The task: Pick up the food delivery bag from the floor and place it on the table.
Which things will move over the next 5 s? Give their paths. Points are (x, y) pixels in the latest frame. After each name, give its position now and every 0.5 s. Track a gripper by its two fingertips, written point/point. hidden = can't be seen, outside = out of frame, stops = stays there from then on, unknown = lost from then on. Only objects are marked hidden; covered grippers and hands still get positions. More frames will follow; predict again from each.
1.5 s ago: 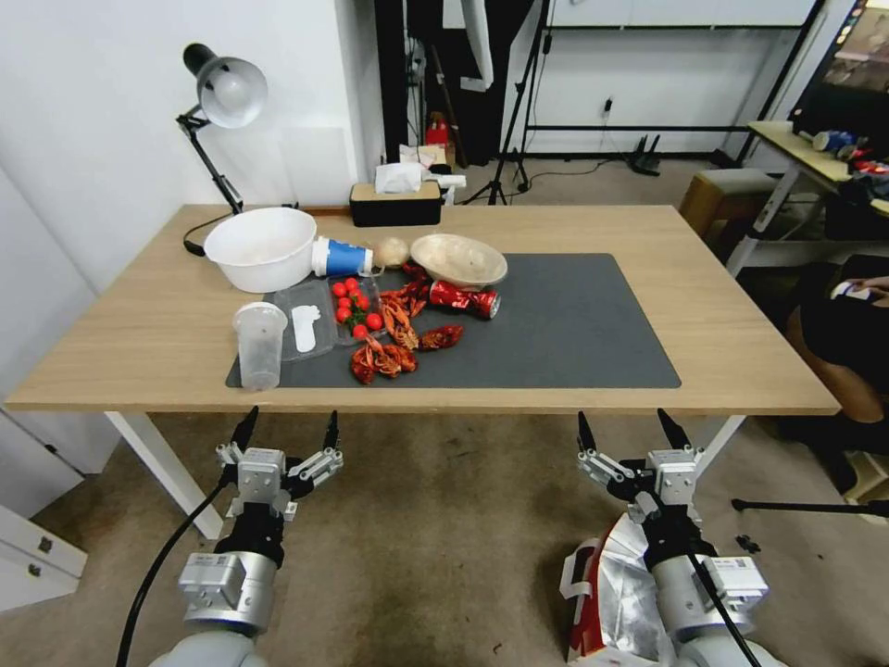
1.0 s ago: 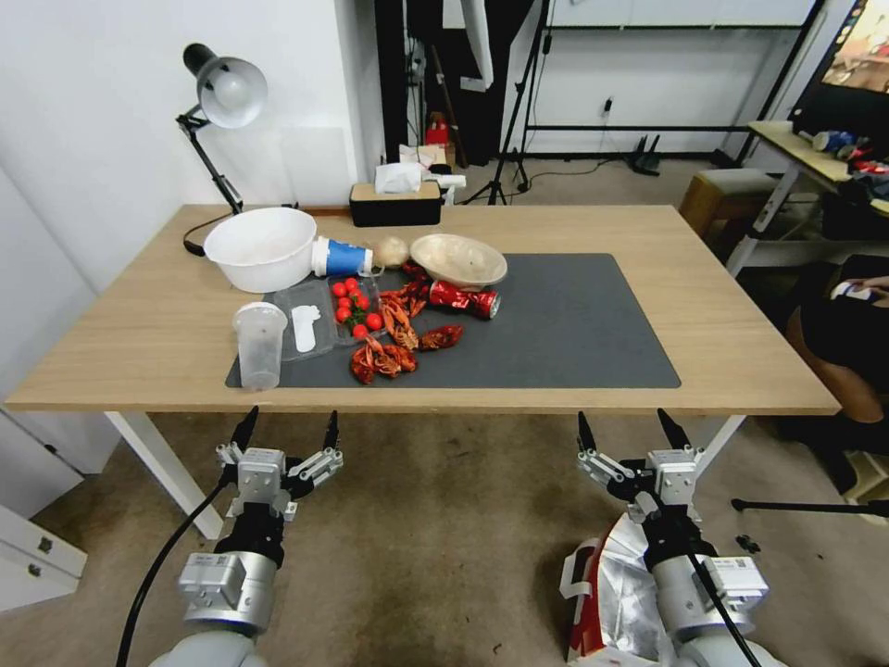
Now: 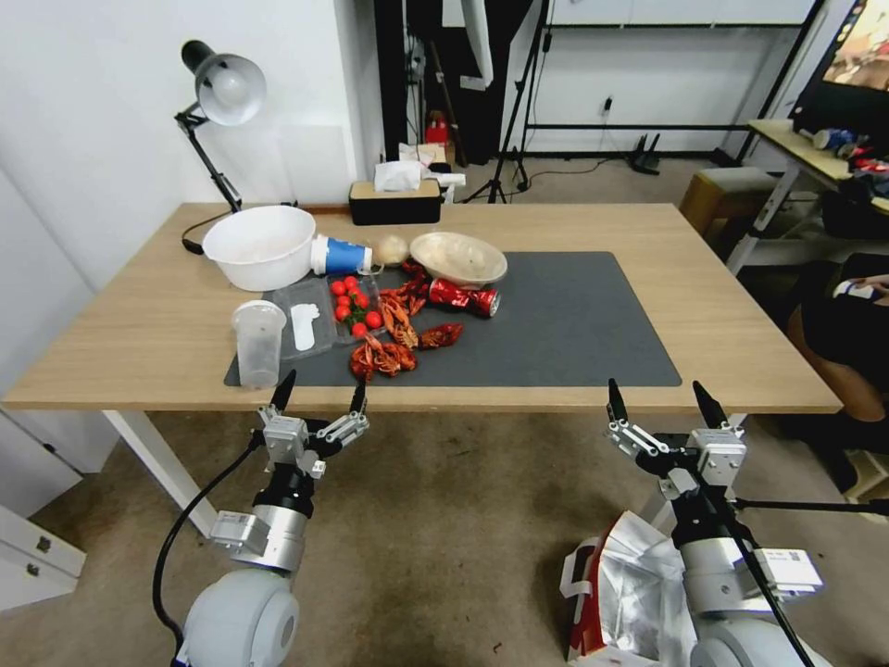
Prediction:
red and white delivery bag: (636, 606) (640, 602) (644, 599) (648, 595) (653, 592) (657, 588) (662, 585) (666, 583) (672, 582) (679, 582) (686, 583)
robot's left gripper: (298, 371)/(364, 376) (295, 375)/(362, 379) (297, 378)/(364, 383) (296, 380)/(364, 385) (290, 384)/(359, 388) stops

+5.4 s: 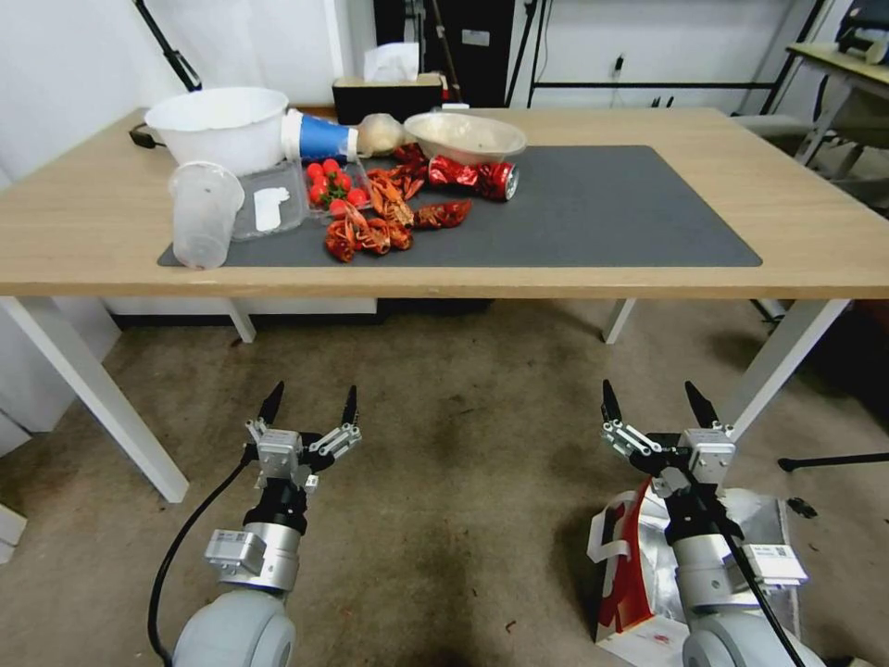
red and white delivery bag: (692, 584) (699, 584) (706, 581) (713, 577) (720, 573) (726, 569) (730, 566) stops
robot's right gripper: (686, 384)/(608, 382) (687, 384)/(608, 382) (687, 383)/(609, 380) (687, 385)/(609, 383) (687, 386)/(609, 384) (687, 387)/(610, 384) (687, 387)/(610, 384) (703, 385)/(625, 380) (800, 401)/(711, 391) (876, 438)/(780, 423) (873, 467)/(782, 452)

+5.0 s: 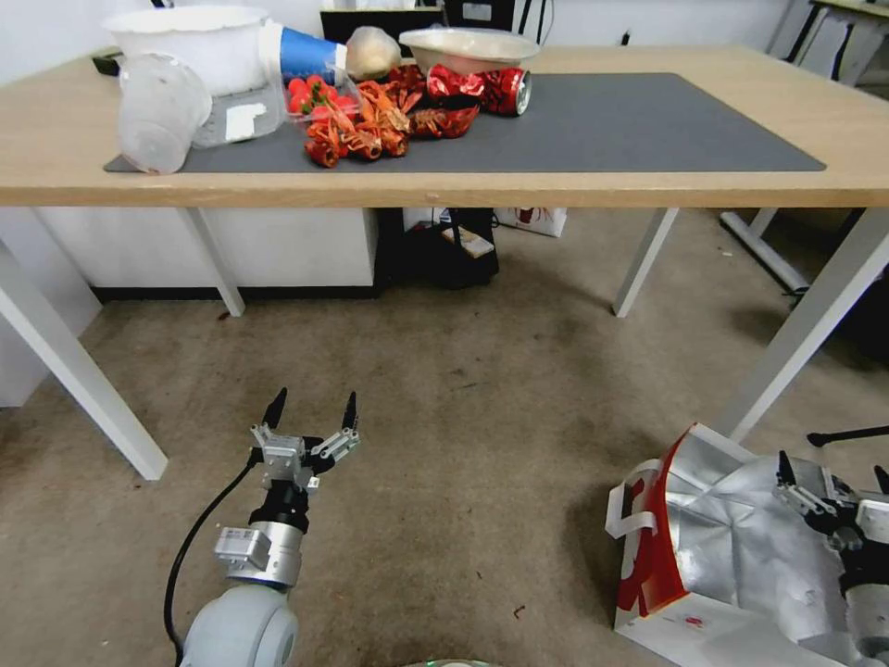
red and white delivery bag: (732, 564) (732, 564) (732, 564) (732, 564) (728, 560) (719, 546) (669, 519) (630, 484) (620, 483) (610, 502) (608, 519)
robot's left gripper: (289, 389)/(355, 393) (287, 389)/(353, 393) (284, 389)/(351, 392) (282, 385)/(350, 388) (282, 384)/(349, 387) (280, 384)/(348, 386) (277, 382)/(346, 384) (276, 375)/(345, 377) (273, 366)/(344, 371) stops
robot's right gripper: (873, 467)/(782, 452) outside/(801, 468) (861, 479)/(793, 466) (829, 481)/(806, 476) (814, 479)/(814, 479) (803, 456)/(802, 456) (738, 408)/(738, 408) (699, 335)/(699, 335) (661, 292)/(660, 292) (642, 292)/(641, 293) (644, 321)/(644, 321)

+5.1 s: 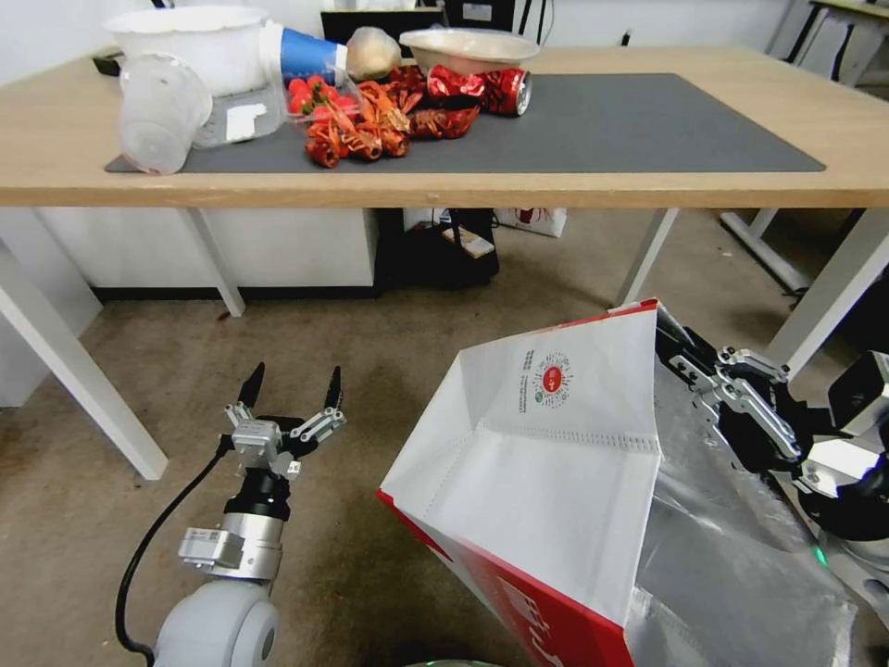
red and white delivery bag: (608, 522) (611, 531) (615, 539) (615, 540) (614, 538) (614, 537) (614, 539) (615, 543) stops
robot's right gripper: (646, 320)/(646, 320) (647, 334)/(647, 334) (651, 339)/(651, 339) (651, 340)/(651, 340) (653, 338)/(653, 338) (653, 337)/(653, 338) (652, 342)/(652, 342) (653, 346)/(653, 346) stops

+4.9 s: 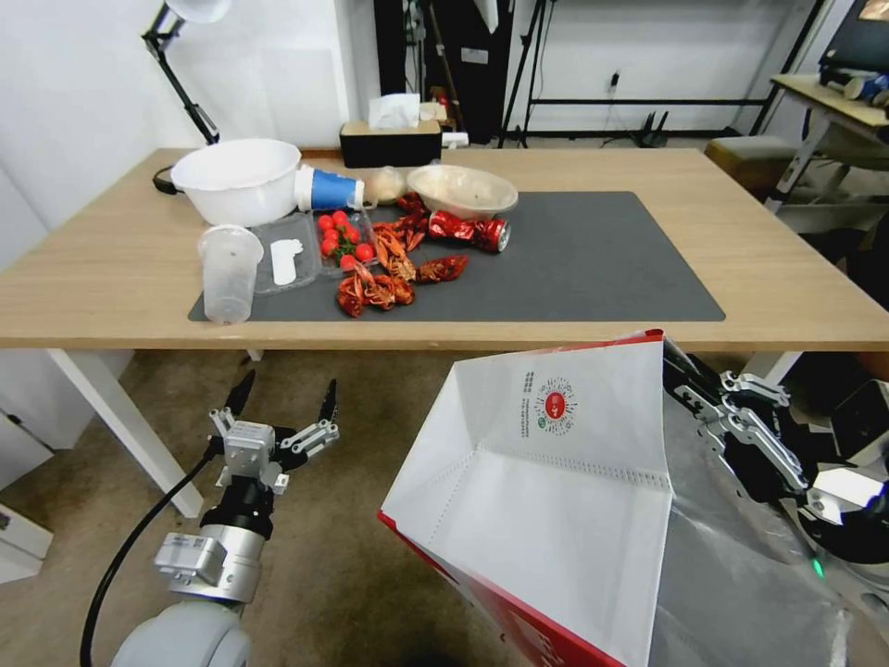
red and white delivery bag: (608, 545) (609, 545) (608, 545) (605, 546) (604, 546) (604, 546) (606, 541) (618, 457) (642, 371) (680, 288) (689, 258)
robot's right gripper: (649, 349)/(649, 350) (650, 350)/(650, 350) (648, 349)/(648, 350) (645, 353)/(645, 353) (646, 354)/(646, 354) (643, 353)/(643, 353) (647, 344)/(647, 344) (706, 236)/(705, 236) (774, 125)/(774, 125) (842, 47)/(842, 47) (845, 48)/(845, 48)

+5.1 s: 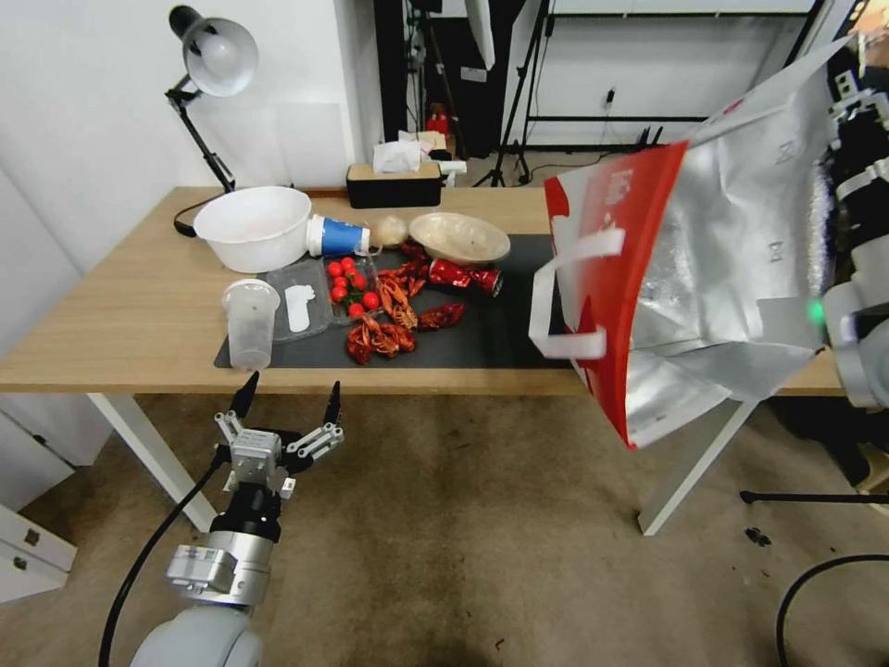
red and white delivery bag: (689, 254) (681, 253) (673, 252) (660, 242) (644, 227) (629, 214) stops
robot's right gripper: (838, 55)/(838, 55) (809, 92)/(809, 92) (812, 109)/(812, 109) (807, 92)/(807, 91) (798, 104)/(789, 96) (806, 116)/(773, 90) (804, 145)/(760, 117) (811, 167)/(756, 148) (811, 218)/(743, 205) (799, 259)/(716, 251) (736, 361)/(662, 356)

